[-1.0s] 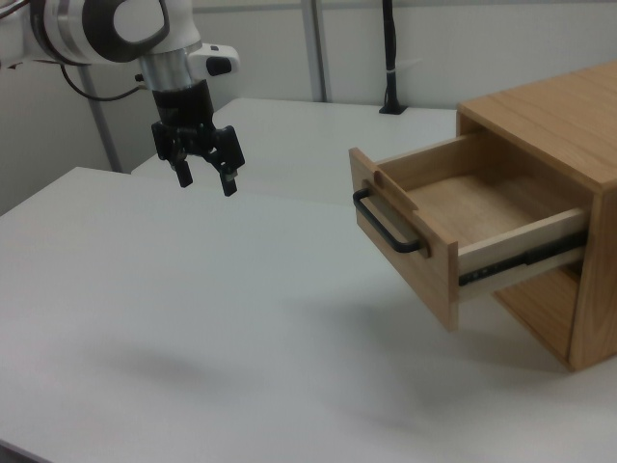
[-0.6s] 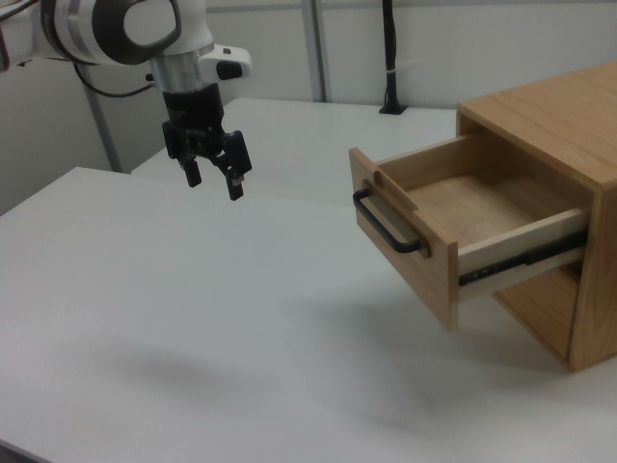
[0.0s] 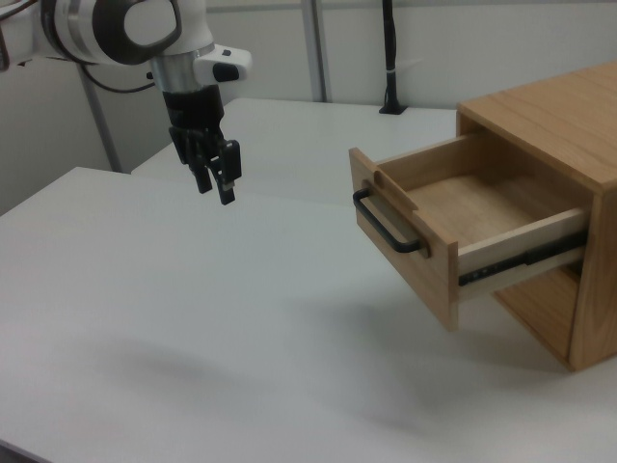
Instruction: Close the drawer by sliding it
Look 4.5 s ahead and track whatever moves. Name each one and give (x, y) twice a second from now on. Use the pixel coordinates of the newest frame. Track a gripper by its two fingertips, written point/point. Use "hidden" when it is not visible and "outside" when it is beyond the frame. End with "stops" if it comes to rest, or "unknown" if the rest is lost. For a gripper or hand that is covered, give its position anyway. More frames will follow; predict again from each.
wooden drawer with black handle: (469, 222) (481, 217) (494, 212) (511, 206) (544, 193) (572, 182) stops
black robot gripper: (205, 190)/(228, 202) (270, 195)/(287, 205) (334, 200)/(346, 209) (394, 202)/(402, 210) (437, 191)/(445, 198) (473, 181)/(480, 188) (464, 181)/(473, 185) (454, 180)/(465, 183) (315, 180)/(346, 190) (204, 175)/(246, 188)

